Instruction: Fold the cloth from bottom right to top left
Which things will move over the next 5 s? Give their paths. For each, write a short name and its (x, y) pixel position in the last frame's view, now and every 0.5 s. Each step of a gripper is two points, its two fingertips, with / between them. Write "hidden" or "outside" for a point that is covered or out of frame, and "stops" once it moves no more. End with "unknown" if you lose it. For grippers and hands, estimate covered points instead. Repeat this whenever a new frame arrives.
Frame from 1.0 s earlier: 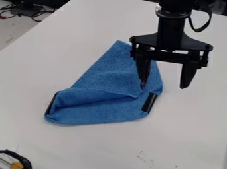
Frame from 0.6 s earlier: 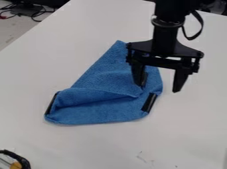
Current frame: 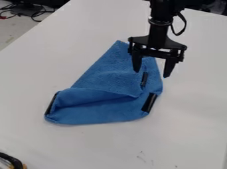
blue cloth: (110, 89) (110, 89) (110, 89) (110, 89) (110, 89) (111, 88) (110, 87) (106, 83) (101, 76) (87, 71) (67, 69)
black gripper: (137, 72)/(166, 78) (137, 75)/(164, 79) (133, 76)/(160, 80) (132, 82)/(157, 85) (133, 82)/(151, 85) (136, 81)/(141, 83) (135, 76)/(139, 77) (127, 55)/(130, 56) (109, 39)/(113, 39) (83, 36)/(87, 35) (53, 37)/(57, 36)

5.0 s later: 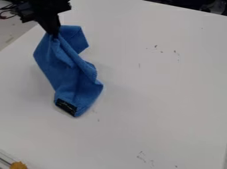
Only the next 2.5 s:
blue cloth: (67, 69) (67, 77) (65, 82) (62, 84) (61, 82) (62, 85)
black gripper: (53, 37)/(57, 36) (40, 56)/(43, 55) (32, 76)/(37, 74) (27, 90)/(34, 87) (24, 79)/(43, 74) (30, 57)/(57, 52)

